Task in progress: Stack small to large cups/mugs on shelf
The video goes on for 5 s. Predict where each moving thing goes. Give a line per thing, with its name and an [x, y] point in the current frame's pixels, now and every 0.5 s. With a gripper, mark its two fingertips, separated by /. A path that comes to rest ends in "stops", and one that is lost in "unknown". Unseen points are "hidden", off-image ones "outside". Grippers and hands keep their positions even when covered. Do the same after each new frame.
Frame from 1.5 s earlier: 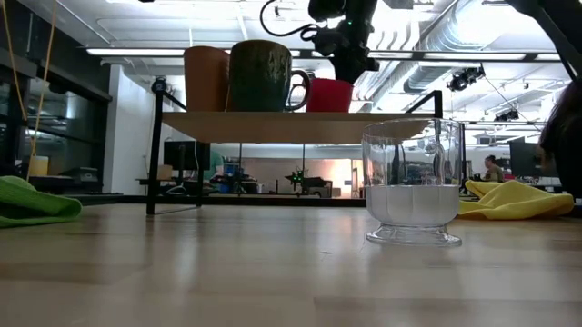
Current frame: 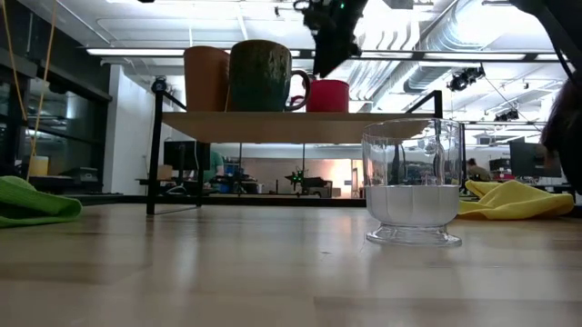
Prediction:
robot's right gripper: [320, 71]/[326, 74] [366, 40]/[368, 42] [363, 95]/[363, 95] [351, 105]/[351, 105] [345, 101]/[345, 101] [374, 65]/[374, 65] outside stops

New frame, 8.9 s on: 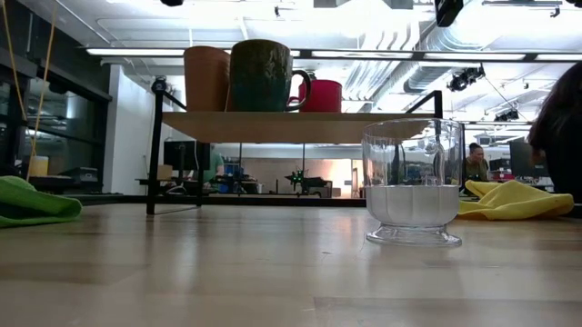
gray mug: hidden hidden hidden [347, 0] [342, 26] [334, 62] [337, 69] [336, 77] stops
robot's left gripper: outside outside outside outside [330, 45]/[330, 44] [316, 64]/[316, 64] [320, 70]/[320, 70] [320, 74]/[324, 72] [318, 70]/[328, 67] [315, 2]/outside outside

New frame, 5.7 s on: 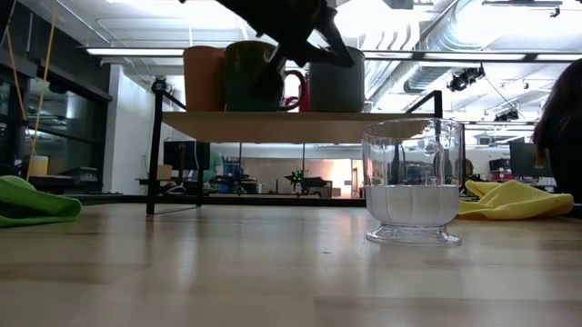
robot's left gripper: [353, 66]/[353, 66] [342, 73]/[342, 73] [366, 39]/[366, 39] outside outside outside outside outside outside outside outside
robot's right gripper: outside outside outside outside outside outside outside outside [437, 26]/[433, 32] [405, 115]/[393, 129] [403, 154]/[393, 163]

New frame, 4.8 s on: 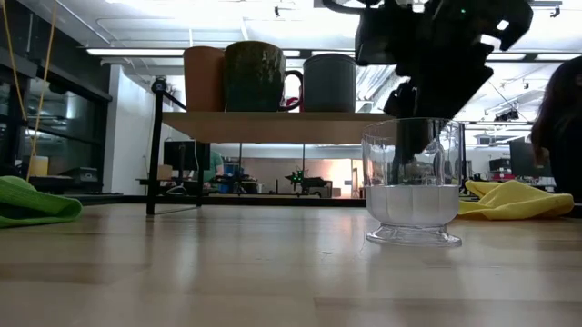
clear footed cup: [412, 181] [425, 179] [453, 94] [469, 44] hidden hidden [400, 4] [393, 34] [386, 61] [380, 84] [378, 90]
robot's right gripper: [402, 149]/[392, 159] [398, 159]/[396, 161] [442, 105]/[442, 105] [424, 10]/[424, 10] outside outside outside [411, 18]/[411, 18] [389, 77]/[389, 77] [388, 96]/[388, 96] [389, 97]/[389, 97]

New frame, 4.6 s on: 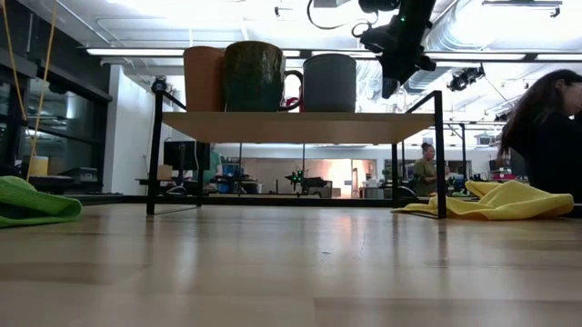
robot's right gripper: [388, 96]/[388, 96] [388, 96]/[388, 96] [387, 97]/[387, 97] [386, 97]/[387, 97] [382, 96]/[386, 97] [378, 84]/[384, 85] [409, 30]/[411, 37] outside outside stops

